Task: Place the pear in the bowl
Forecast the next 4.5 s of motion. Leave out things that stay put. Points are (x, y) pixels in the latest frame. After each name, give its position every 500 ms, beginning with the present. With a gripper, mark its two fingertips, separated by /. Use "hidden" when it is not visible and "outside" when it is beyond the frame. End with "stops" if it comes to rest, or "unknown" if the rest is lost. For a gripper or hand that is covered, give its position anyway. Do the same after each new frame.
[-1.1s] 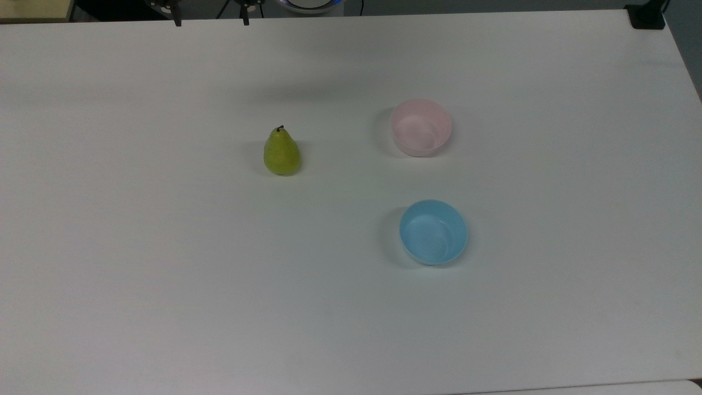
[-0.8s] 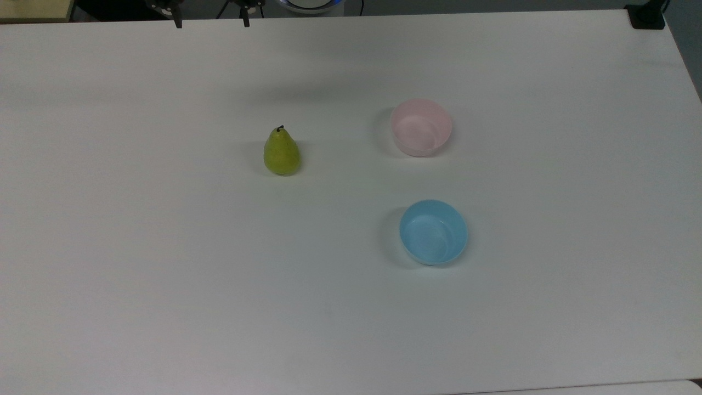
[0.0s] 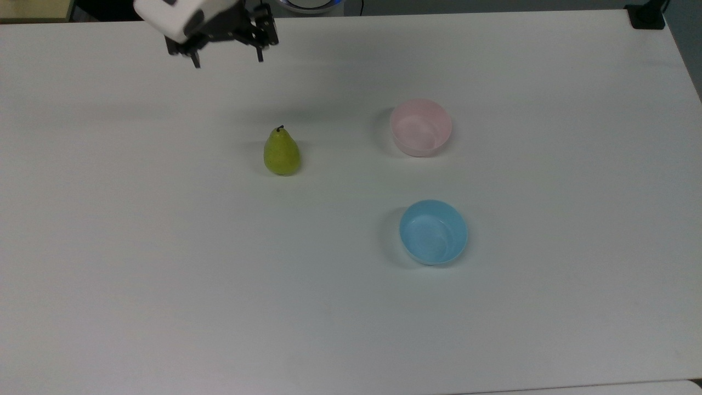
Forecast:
green pear: (282, 153) (282, 153) (282, 153) (282, 152) (286, 150) (301, 123) (380, 112) (413, 113) (413, 122) (414, 123)
gripper: (202, 63)/(258, 59) (239, 108)/(289, 98) (251, 137)/(298, 126) (265, 151)/(305, 139) (269, 150)/(297, 142) (279, 124)/(309, 115) (367, 110)/(395, 101) (402, 117)/(426, 108) (398, 122)/(438, 110) (315, 104)/(368, 100)

